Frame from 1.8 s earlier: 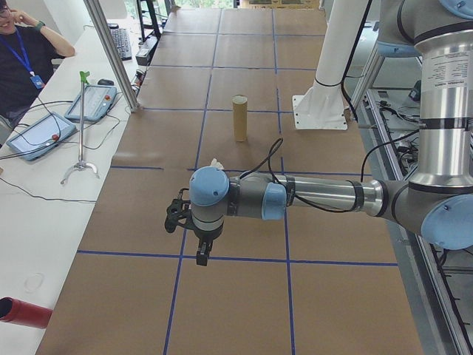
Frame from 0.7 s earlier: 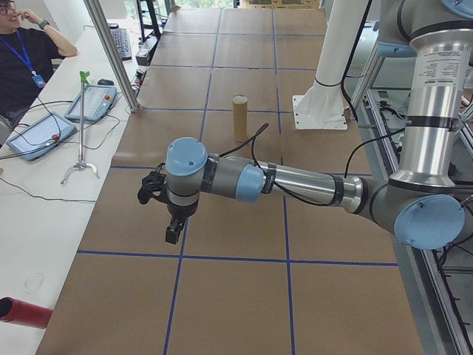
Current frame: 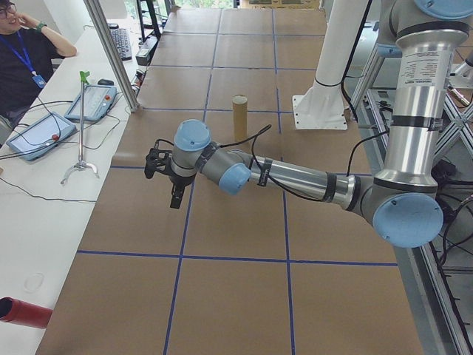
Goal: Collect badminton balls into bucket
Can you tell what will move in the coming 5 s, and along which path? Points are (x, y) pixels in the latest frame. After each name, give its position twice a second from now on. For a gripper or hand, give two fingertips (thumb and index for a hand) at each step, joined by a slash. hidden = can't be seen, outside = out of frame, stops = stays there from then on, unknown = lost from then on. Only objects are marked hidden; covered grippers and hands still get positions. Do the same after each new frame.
black robot gripper: (174, 208)/(177, 202) (190, 187)/(194, 183) (209, 169)/(215, 164) (222, 159)/(230, 152) (224, 156)/(233, 149) (221, 156)/(230, 151) (217, 158)/(223, 154) (213, 159)/(217, 157) (210, 156)/(213, 155) (210, 153)/(214, 151) (213, 153)/(216, 151)

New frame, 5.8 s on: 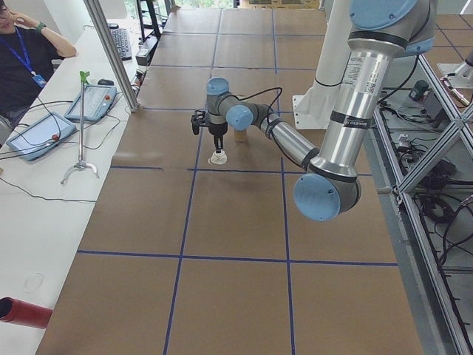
white shuttlecock: (218, 158) (222, 148) (225, 126) (227, 111) (231, 101) (235, 92) (239, 87) (239, 90) (239, 94) (239, 96) (239, 99)
black robot gripper: (218, 153)/(221, 151) (221, 143)/(224, 141) (224, 122)/(228, 119) (226, 106)/(232, 102) (229, 95)/(235, 92) (233, 87)/(239, 84) (236, 82)/(241, 80) (235, 85)/(240, 83) (234, 88)/(240, 86) (234, 91)/(239, 88) (234, 93)/(239, 91)

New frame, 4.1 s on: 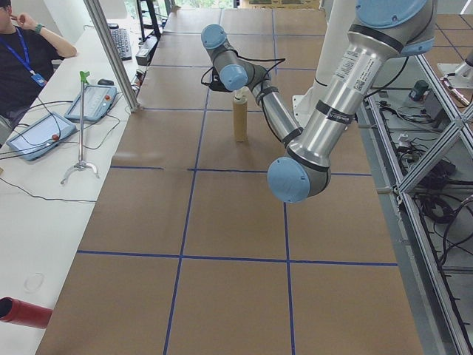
black robot gripper: (234, 89)/(239, 87) (234, 91)/(239, 89) (234, 93)/(239, 91) (231, 95)/(238, 91) (228, 103)/(236, 98) (222, 124)/(228, 119) (214, 153)/(218, 148) (200, 198)/(203, 194) (187, 243)/(189, 238) (192, 276)/(194, 269) (193, 280)/(195, 273)
human hand on the right: (19, 24)/(10, 17) (20, 23)/(13, 16) (21, 22)/(15, 15) (18, 22)/(12, 13) (17, 22)/(10, 11) (17, 22)/(10, 12) (16, 23)/(9, 12) (15, 24)/(9, 14) (15, 25)/(8, 16) (14, 30)/(7, 20) (32, 45)/(24, 39)

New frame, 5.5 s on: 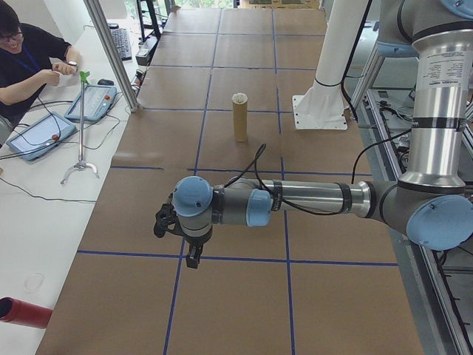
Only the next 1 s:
human hand on the left: (58, 72)/(61, 75) (60, 74)/(65, 77) (62, 75)/(70, 79)
human hand on the right: (61, 69)/(53, 70) (71, 70)/(70, 73) (81, 71)/(86, 77)

